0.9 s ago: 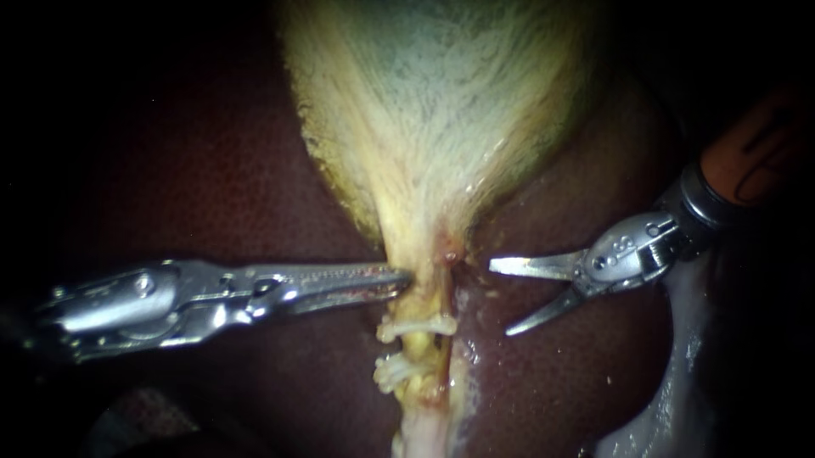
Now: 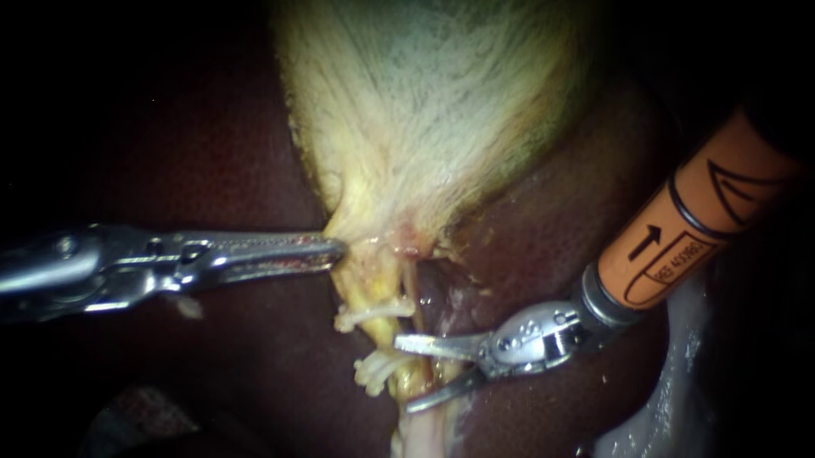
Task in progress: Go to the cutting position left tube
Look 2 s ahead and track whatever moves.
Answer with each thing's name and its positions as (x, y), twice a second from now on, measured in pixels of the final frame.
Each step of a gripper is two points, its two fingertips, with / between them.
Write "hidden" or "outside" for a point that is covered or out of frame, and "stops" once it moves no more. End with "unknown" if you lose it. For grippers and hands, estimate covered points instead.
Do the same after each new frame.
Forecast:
left gripper: (345, 246)/(341, 257) (351, 272)/(348, 284) (364, 268)/(361, 278) (383, 265)/(379, 275) (391, 276)/(386, 286)
right gripper: (396, 342)/(407, 408) (403, 321)/(407, 388) (391, 350)/(376, 410) (341, 348)/(352, 410) (329, 338)/(336, 399)

